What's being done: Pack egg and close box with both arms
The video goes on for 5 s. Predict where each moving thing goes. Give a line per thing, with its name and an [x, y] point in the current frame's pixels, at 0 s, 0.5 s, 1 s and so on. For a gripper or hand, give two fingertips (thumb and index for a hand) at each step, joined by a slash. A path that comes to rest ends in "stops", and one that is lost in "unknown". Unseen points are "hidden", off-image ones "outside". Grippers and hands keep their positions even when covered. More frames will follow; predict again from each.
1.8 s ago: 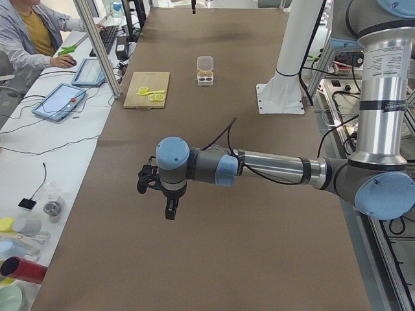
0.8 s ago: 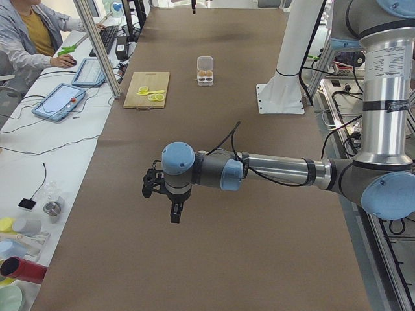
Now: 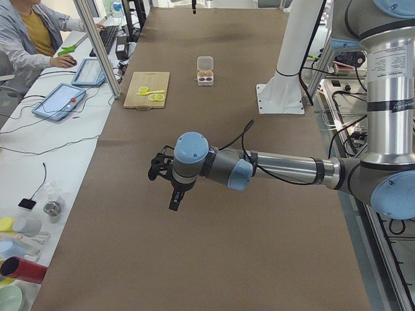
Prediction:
robot's left gripper: [175, 206]/[183, 184] [178, 184]/[190, 167] [188, 162]/[200, 151] [197, 157]/[209, 150] [197, 165]/[208, 158] [199, 165]/[209, 159] [200, 165]/[210, 159] stops

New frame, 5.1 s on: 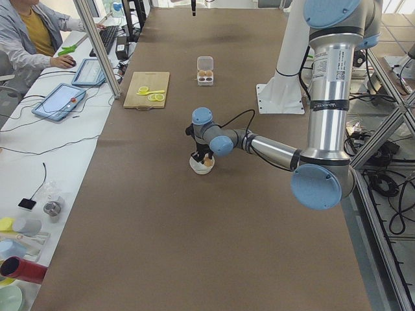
brown egg: [207, 161] [202, 140] [202, 118] [202, 96] [202, 80] [203, 77] [203, 73] [203, 73] [202, 74] stops
hand on the right: [99, 30]/[106, 27] [99, 30]/[106, 27] [99, 30]/[106, 27] [99, 29]/[105, 27] [98, 29]/[104, 27] [95, 29]/[101, 27] [93, 30]/[98, 28] stops
robot's left gripper: [202, 163]/[209, 159] [194, 138]/[201, 134] [187, 115]/[193, 110] [190, 93]/[196, 88] [199, 78]/[205, 73] [208, 69]/[214, 65] [207, 68]/[213, 65] [205, 71]/[210, 69] [203, 73]/[209, 70] stops

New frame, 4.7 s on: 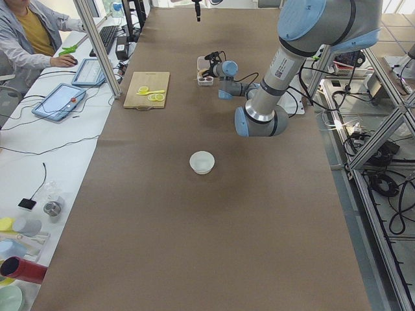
robot's left gripper: [203, 74]/[208, 72] [204, 75]/[210, 72] [205, 75]/[211, 73] [205, 75]/[211, 73] [202, 74]/[214, 69] [189, 68]/[201, 61] [177, 68]/[180, 65] [172, 63]/[172, 63] stops
robot's right gripper: [199, 23]/[198, 19] [198, 22]/[197, 19] [198, 22]/[197, 19] [198, 22]/[197, 19] [198, 22]/[197, 19] [194, 27]/[196, 22] [194, 37]/[197, 33] [202, 50]/[203, 47] [205, 55]/[206, 53] [206, 56]/[206, 56] [204, 58]/[204, 58]

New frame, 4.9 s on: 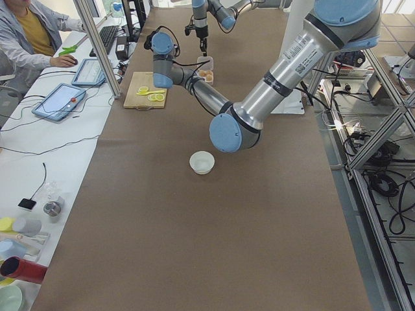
hand on the left: [71, 56]/[78, 61] [71, 56]/[78, 61] [71, 56]/[78, 61] [71, 56]/[78, 61] [70, 55]/[76, 60] [64, 57]/[71, 61] [44, 64]/[50, 68] [23, 72]/[29, 76] [19, 72]/[24, 76] [40, 61]/[46, 65] [62, 50]/[67, 54]
hand on the right: [93, 30]/[97, 28] [93, 30]/[97, 28] [93, 30]/[97, 28] [93, 30]/[97, 28] [93, 30]/[97, 28] [88, 32]/[92, 30] [64, 41]/[68, 42] [40, 51]/[44, 53] [28, 58]/[32, 60] [36, 59]/[40, 61] [44, 61]/[49, 61]
robot's left gripper: [171, 61]/[171, 61] [172, 60]/[172, 60] [173, 59]/[173, 59] [173, 63]/[173, 63] [171, 74]/[171, 74] [153, 102]/[153, 102] [157, 156]/[157, 156] [161, 189]/[161, 189] [174, 201]/[174, 201] [173, 196]/[173, 196] [169, 200]/[171, 188]
robot's right gripper: [204, 58]/[204, 58] [199, 61]/[199, 61] [196, 65]/[196, 65] [191, 52]/[191, 52] [192, 34]/[192, 34] [194, 23]/[194, 23] [195, 17]/[195, 17] [193, 7]/[193, 7] [194, 3]/[194, 3] [198, 4]/[198, 4] [198, 4]/[199, 4]

